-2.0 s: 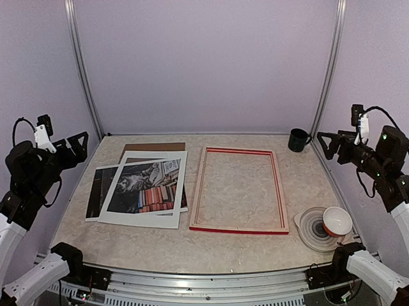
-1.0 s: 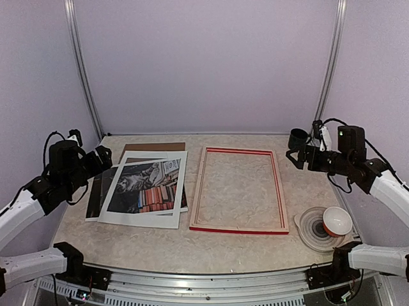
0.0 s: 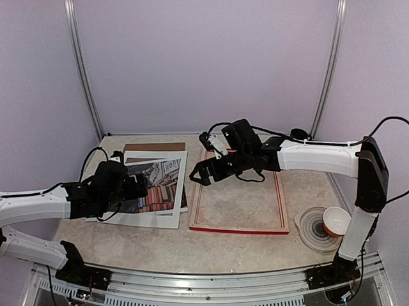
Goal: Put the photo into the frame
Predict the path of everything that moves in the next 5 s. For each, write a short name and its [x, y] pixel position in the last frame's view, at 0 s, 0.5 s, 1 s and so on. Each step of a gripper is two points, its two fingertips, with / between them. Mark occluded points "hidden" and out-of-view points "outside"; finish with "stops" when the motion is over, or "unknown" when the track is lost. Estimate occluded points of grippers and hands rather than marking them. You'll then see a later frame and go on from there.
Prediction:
robot's left gripper: [123, 185]/[147, 180] [116, 194]/[137, 184] [113, 200]/[131, 186] [108, 196]/[124, 180] [110, 200]/[125, 184] [114, 204]/[128, 189] [116, 205]/[129, 190] [118, 205]/[132, 190] [120, 205]/[134, 191] stops
robot's right gripper: [190, 178]/[209, 171] [162, 202]/[182, 194] [161, 209]/[182, 202] [164, 215]/[186, 209] [162, 215]/[185, 210] [163, 220]/[186, 215] [162, 220]/[184, 215] [162, 215]/[184, 214] [160, 214]/[183, 214] [162, 204]/[183, 207] [162, 206]/[184, 206]

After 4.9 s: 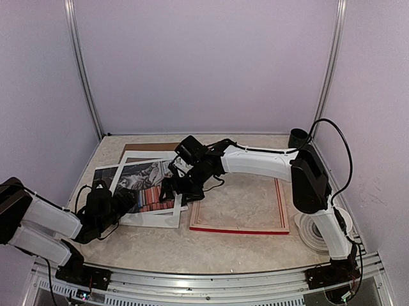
robot's left gripper: [122, 206]/[135, 192] [122, 206]/[136, 192] [122, 206]/[136, 192] [124, 206]/[139, 192] [125, 206]/[140, 192] [126, 206]/[141, 192] [127, 205]/[142, 191] [127, 205]/[142, 191] [131, 206]/[145, 192] stops
robot's right gripper: [161, 202]/[183, 203] [164, 214]/[186, 213] [160, 216]/[182, 216] [160, 213]/[180, 217] [160, 207]/[179, 214] [159, 207]/[178, 213] [159, 206]/[178, 213] [160, 206]/[178, 213] [160, 201]/[174, 210] [161, 204]/[173, 213] [163, 207]/[168, 212]

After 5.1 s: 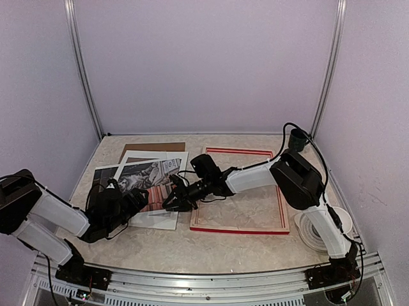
clear plastic sheet: [139, 186] [141, 182] [149, 177] [176, 174] [209, 176] [229, 181] [236, 182] [237, 180] [239, 181] [240, 185] [241, 185]
white mat board: [147, 188] [148, 188] [156, 184] stops
robot's left gripper: [133, 206]/[148, 192] [130, 202]/[145, 188] [123, 194]/[137, 180] [122, 196]/[137, 183] [125, 196]/[141, 184] [127, 195]/[144, 183] [130, 195]/[146, 183] [132, 196]/[148, 185] [136, 196]/[152, 185] [143, 197]/[159, 186] [144, 196]/[161, 185]
robot's right gripper: [164, 207]/[166, 210] [170, 209]/[170, 209] [177, 197]/[177, 197] [202, 194]/[202, 194] [238, 195]/[238, 195] [261, 199]/[261, 199] [263, 201]/[263, 201] [266, 202]/[266, 202] [268, 202]/[268, 202] [272, 204]/[272, 205] [278, 203]/[278, 203]

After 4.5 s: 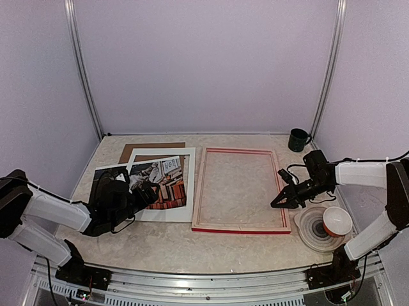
clear plastic sheet: [240, 185] [241, 185] [241, 185] [241, 184] [240, 181] [240, 179] [240, 178] [240, 183] [238, 183] [238, 173] [233, 158]
robot's left gripper: [142, 196]/[159, 186] [144, 196]/[161, 185] [146, 195]/[162, 184] [147, 195]/[164, 184] [148, 197]/[165, 186] [149, 198]/[166, 187] [150, 199]/[167, 188] stops
robot's right gripper: [272, 205]/[272, 205] [278, 203]/[278, 203] [278, 203]/[279, 203] [276, 200]/[277, 202] [276, 193]/[276, 193] [275, 187]/[275, 187] [276, 185]/[276, 185] [276, 195]/[276, 195] [274, 197]/[274, 197] [277, 172]/[277, 172] [272, 158]/[272, 158]

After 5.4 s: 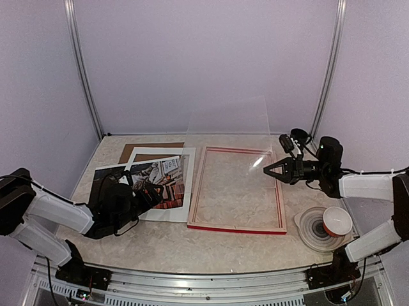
clear plastic sheet: [229, 144] [231, 179] [233, 185] [235, 186] stops
robot's right gripper: [265, 171]/[265, 171] [261, 196]/[261, 196] [263, 204]/[263, 204] [267, 205]/[267, 205] [268, 210]/[268, 210] [271, 209]/[271, 209] [272, 208]/[272, 208] [273, 208]/[273, 208] [273, 209]/[273, 209] [275, 209]/[275, 209] [274, 203]/[274, 203]

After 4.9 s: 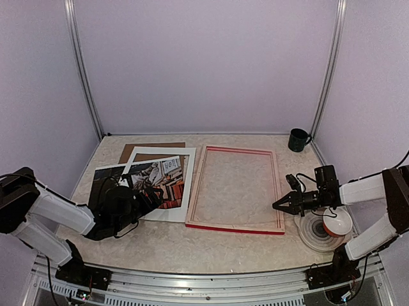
robot's right gripper: [274, 205]/[274, 205] [274, 198]/[274, 198] [272, 198]/[272, 198] [272, 196]/[272, 196] [272, 194]/[272, 194] [272, 192]/[272, 192] [270, 195]/[270, 195] [270, 192]/[269, 194] [268, 194]/[268, 199] [267, 190]/[269, 197] [264, 185]/[267, 191]

